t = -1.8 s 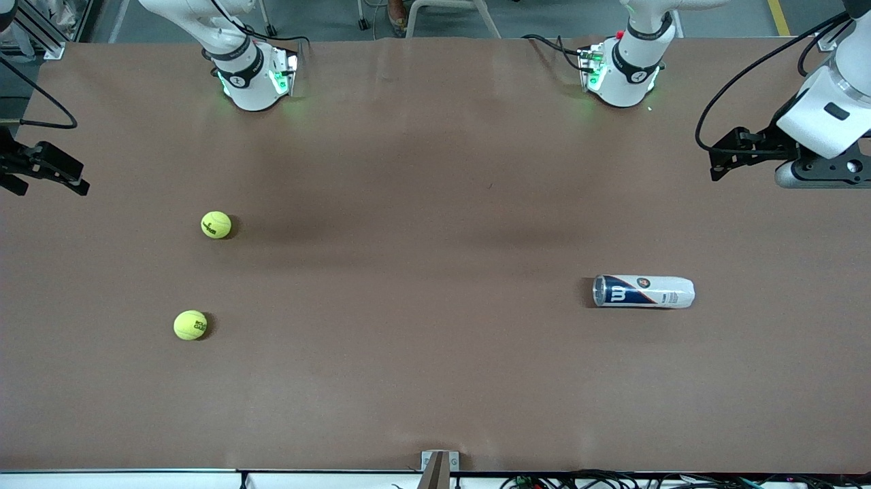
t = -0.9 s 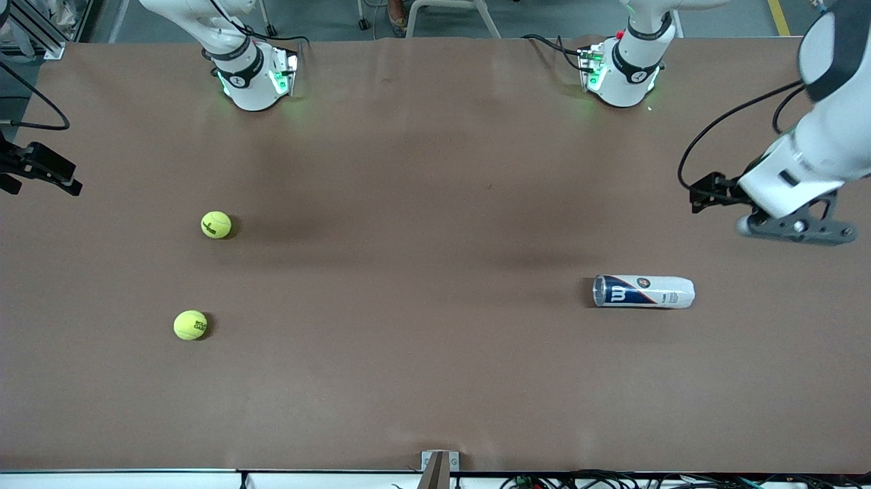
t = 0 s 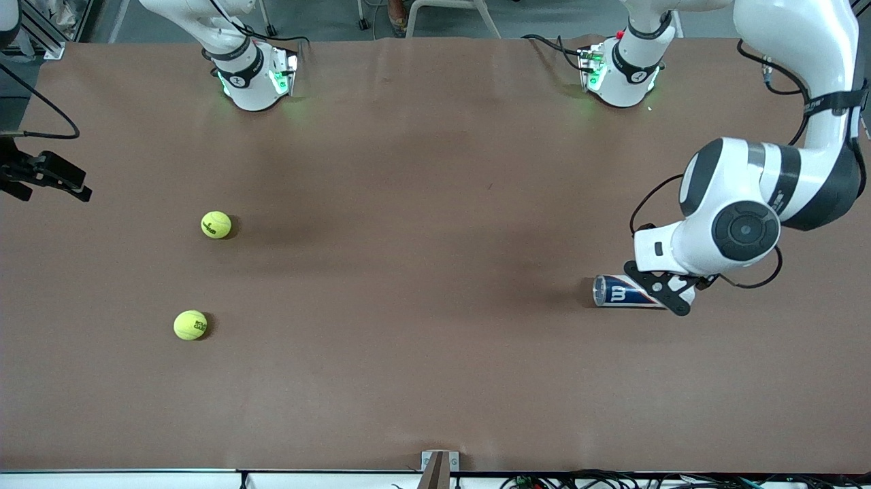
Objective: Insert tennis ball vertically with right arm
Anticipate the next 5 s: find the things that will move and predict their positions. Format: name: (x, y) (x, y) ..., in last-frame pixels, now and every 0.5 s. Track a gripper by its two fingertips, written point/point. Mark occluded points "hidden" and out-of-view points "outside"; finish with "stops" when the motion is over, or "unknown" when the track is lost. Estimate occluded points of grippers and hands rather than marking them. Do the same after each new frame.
white and blue tennis ball can: (644, 291) (644, 291) (644, 291) (644, 291) (644, 291) (644, 291) (644, 293) (622, 295) (578, 292) (534, 291) (493, 297)
robot's left gripper: (644, 246)/(680, 274) (634, 253)/(659, 286) (612, 259)/(630, 293) (616, 266)/(630, 301) (625, 271)/(635, 306) (623, 275)/(630, 307) (626, 280)/(631, 305) (610, 286)/(611, 306) (566, 273)/(564, 294) (531, 269)/(533, 293) (491, 282)/(497, 307)
robot's right gripper: (33, 197)/(88, 197) (61, 216)/(112, 217) (88, 217)/(134, 218) (139, 233)/(178, 234) (170, 236)/(204, 237) (181, 228)/(214, 230) (189, 224)/(221, 227) (192, 220)/(223, 223) (194, 221)/(224, 224) (196, 220)/(224, 223) (202, 219)/(223, 221)

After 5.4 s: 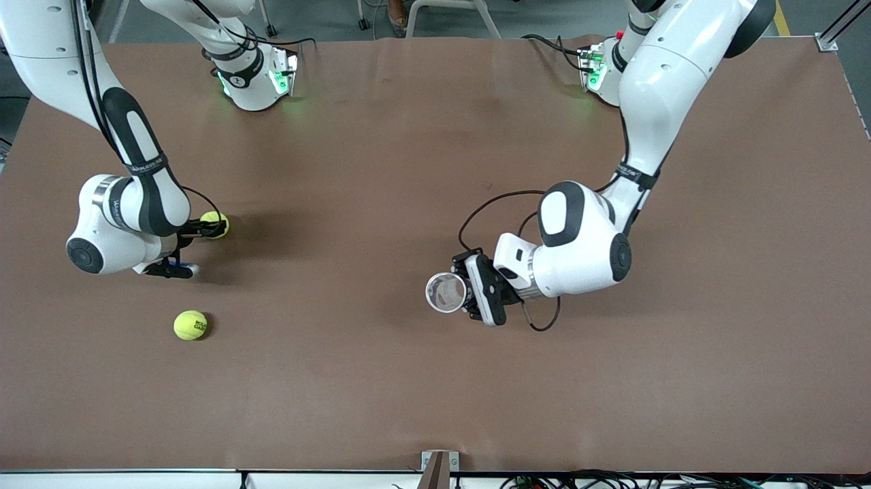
yellow tennis ball: (214, 224) (187, 237) (256, 256) (338, 265) (394, 269) (411, 273) (416, 278) (422, 280) (425, 282) stops
white and blue tennis ball can: (450, 296) (438, 295) (426, 286) stops
robot's left gripper: (445, 278)/(452, 304) (435, 282)/(442, 307) (418, 273)/(422, 300) stops
robot's right gripper: (201, 221)/(222, 223) (171, 234)/(194, 234) (245, 254)/(265, 249) (323, 263)/(345, 260) (392, 264)/(414, 263) (405, 271)/(426, 270) (400, 272)/(426, 270) (367, 281)/(403, 279) (229, 319)/(271, 322) (160, 333)/(202, 328) (147, 344)/(187, 334)

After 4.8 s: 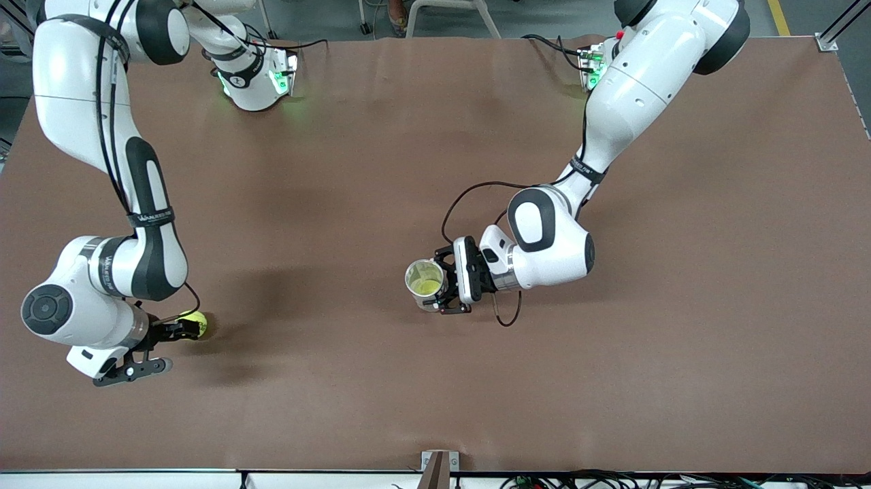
yellow tennis ball: (192, 325) (191, 325) (191, 325) (191, 325) (202, 326) (248, 317) (322, 299) (395, 280) (422, 277) stops
robot's right gripper: (152, 345)/(193, 336) (153, 338)/(192, 328) (165, 329)/(202, 320) (172, 326)/(204, 319) (181, 327)/(205, 322) (220, 319)/(242, 314) (344, 274)/(368, 279) (397, 267)/(419, 276) (416, 268)/(438, 276) (414, 268)/(437, 277) (406, 268)/(430, 275)

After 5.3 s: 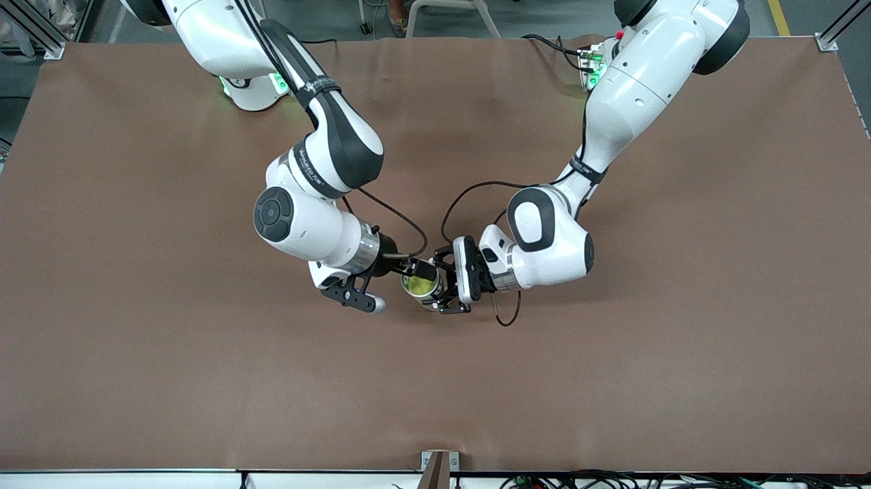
robot's left gripper: (420, 269)/(423, 301) (421, 269)/(424, 302) (427, 264)/(431, 302) (455, 276)/(462, 313) (500, 285)/(516, 320) (531, 287)/(559, 314) (565, 287)/(603, 302) (620, 286)/(668, 292) (712, 250)/(771, 253) (735, 191)/(796, 192) (722, 161)/(782, 163)
robot's right gripper: (399, 265)/(433, 275) (362, 268)/(399, 279) (208, 268)/(253, 274) (82, 257)/(135, 263) (21, 234)/(77, 243) (1, 244)/(57, 249) (12, 221)/(68, 224) (24, 197)/(78, 201) stops

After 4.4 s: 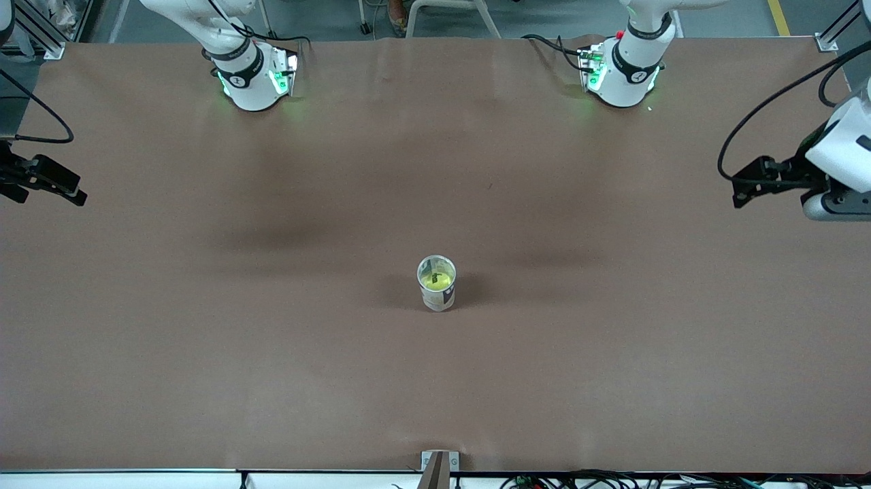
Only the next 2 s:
robot's left gripper: (736, 203)/(798, 204) (727, 166)/(787, 167) (716, 156)/(774, 157) (715, 160)/(773, 162) (715, 164)/(773, 166)

